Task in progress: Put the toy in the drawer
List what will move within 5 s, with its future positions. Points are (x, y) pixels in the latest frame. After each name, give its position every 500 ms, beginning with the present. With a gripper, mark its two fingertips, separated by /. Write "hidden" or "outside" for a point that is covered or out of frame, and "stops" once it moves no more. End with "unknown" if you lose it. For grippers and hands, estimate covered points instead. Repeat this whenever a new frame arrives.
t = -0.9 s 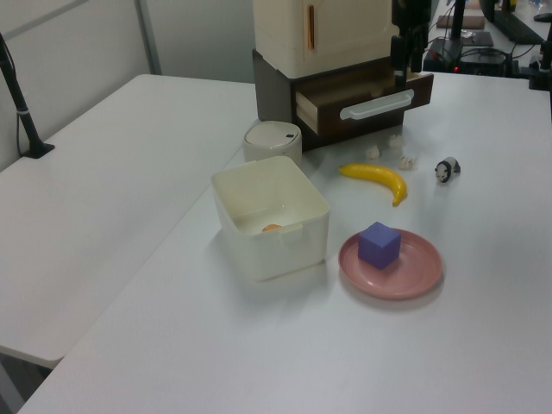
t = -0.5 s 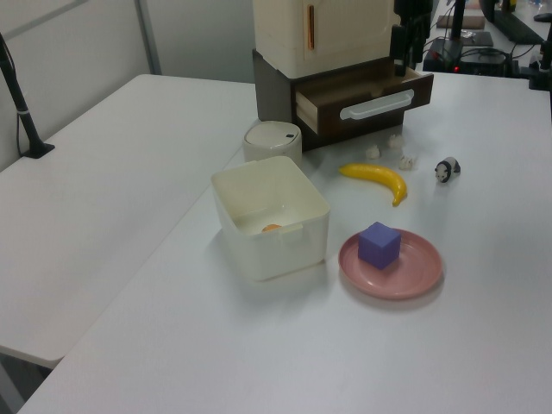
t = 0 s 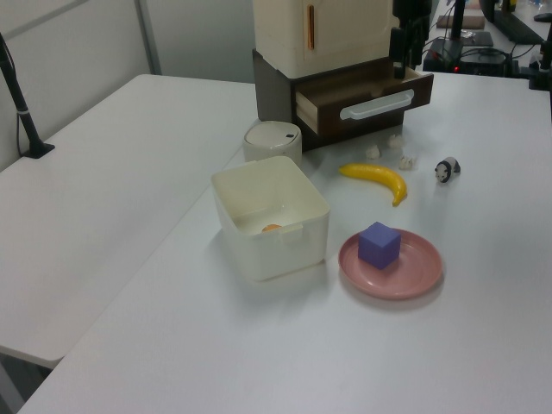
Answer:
gripper: (415, 65)/(400, 78) (417, 68)/(401, 81) (434, 80)/(421, 93) (449, 98)/(460, 115) (440, 126)/(467, 143) (433, 143)/(462, 159) (434, 160)/(458, 170) (434, 152)/(452, 161) (440, 155)/(457, 162) (445, 158)/(454, 162) (445, 157)/(454, 161)

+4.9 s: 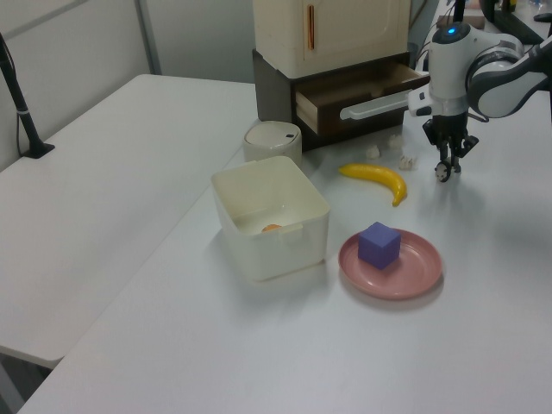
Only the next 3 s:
black and white panda toy: (448, 169) (435, 140) (411, 90) (394, 65) (368, 83) (358, 84) (356, 83)
gripper: (445, 158)/(454, 162) (440, 135)/(449, 139) (411, 80)/(418, 86) (398, 53)/(404, 58) (384, 71)/(388, 75) (381, 81)/(382, 82) (374, 58)/(382, 74)

